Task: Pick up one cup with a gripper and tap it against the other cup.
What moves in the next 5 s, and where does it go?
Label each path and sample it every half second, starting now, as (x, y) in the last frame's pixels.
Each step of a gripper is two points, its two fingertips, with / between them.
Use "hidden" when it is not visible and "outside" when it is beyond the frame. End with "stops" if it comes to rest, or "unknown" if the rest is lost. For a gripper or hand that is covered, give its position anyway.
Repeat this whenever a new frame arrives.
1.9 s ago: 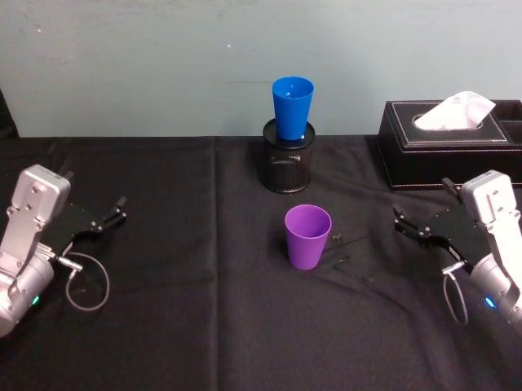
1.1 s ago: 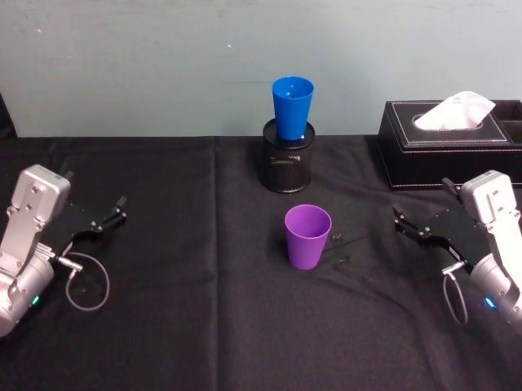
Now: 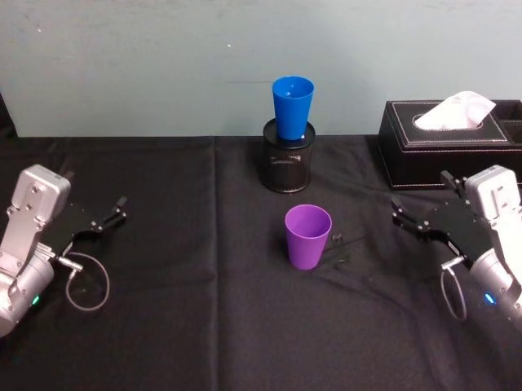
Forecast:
purple cup: (308, 235) (308, 235) (308, 235) (308, 235) (308, 235) (307, 235) (307, 235) (306, 234) (307, 221) (310, 186) (310, 166)
robot's right gripper: (395, 200)/(442, 175) (365, 239)/(405, 207) (326, 284)/(357, 245) (308, 260)/(340, 227) (293, 251)/(324, 218) (286, 240)/(317, 208) (285, 240)/(316, 209) (288, 236)/(312, 211) (288, 228)/(311, 204) (291, 180)/(315, 157) (290, 164)/(315, 140)

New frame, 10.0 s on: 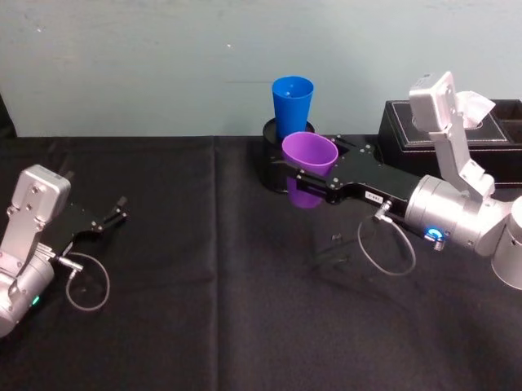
purple cup: (308, 168) (305, 154) (303, 141) (300, 128) (298, 119) (298, 114) stops
robot's right gripper: (288, 166)/(313, 141) (285, 153)/(312, 132) (286, 132)/(314, 115) (281, 121)/(308, 106) (280, 112)/(307, 97) (279, 105)/(306, 91) stops

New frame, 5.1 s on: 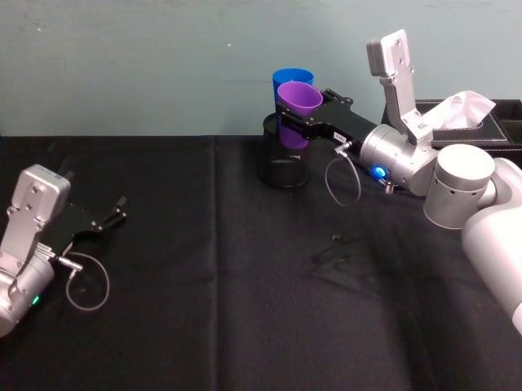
purple cup: (298, 113) (298, 113) (298, 113) (298, 113) (298, 113) (299, 113) (299, 147) (302, 188) (304, 230) (303, 237) (305, 239)
robot's right gripper: (280, 106)/(307, 92) (280, 106)/(307, 92) (280, 106)/(307, 92) (280, 106)/(307, 92) (280, 106)/(307, 92) (280, 107)/(306, 91) (287, 129)/(314, 110) (290, 192)/(315, 170) (286, 228)/(310, 206) (285, 235)/(309, 213) (282, 239)/(313, 211)

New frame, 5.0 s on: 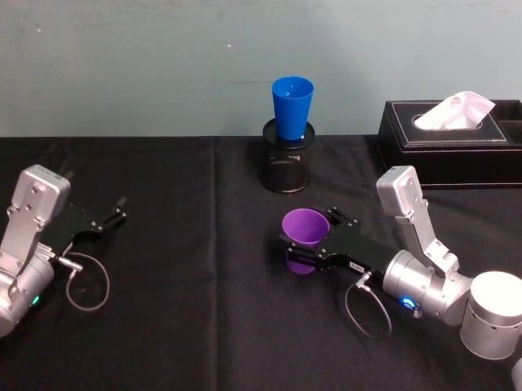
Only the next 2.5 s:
robot's right gripper: (282, 239)/(313, 211) (285, 216)/(320, 186) (327, 177)/(372, 158) (350, 185)/(397, 170) stops

